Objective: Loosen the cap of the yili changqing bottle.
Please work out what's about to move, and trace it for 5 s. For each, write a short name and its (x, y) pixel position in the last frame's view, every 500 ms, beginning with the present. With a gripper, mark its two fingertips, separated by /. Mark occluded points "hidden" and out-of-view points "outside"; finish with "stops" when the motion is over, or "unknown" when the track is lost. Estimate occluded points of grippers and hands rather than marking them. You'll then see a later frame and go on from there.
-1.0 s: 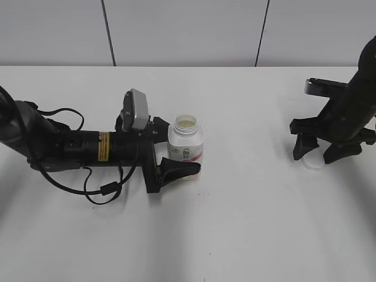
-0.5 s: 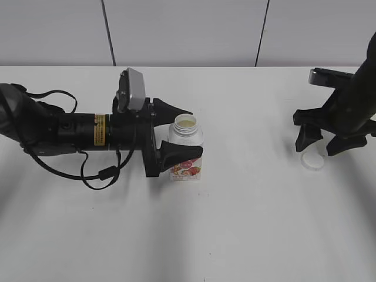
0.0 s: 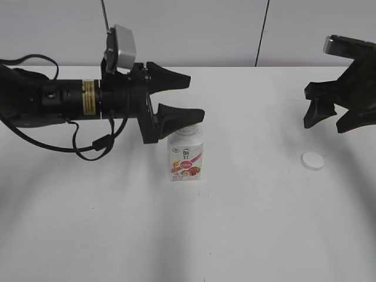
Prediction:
robot's left gripper: (194, 90)/(203, 115) (74, 59)/(102, 73) (48, 75)/(83, 77) (19, 95)/(58, 95) (7, 104)/(48, 104) outside outside stops
robot's right gripper: (307, 126)/(336, 130) (319, 97)/(350, 101) (332, 99)/(365, 102) (349, 120)/outside (358, 123)/outside outside outside outside stops

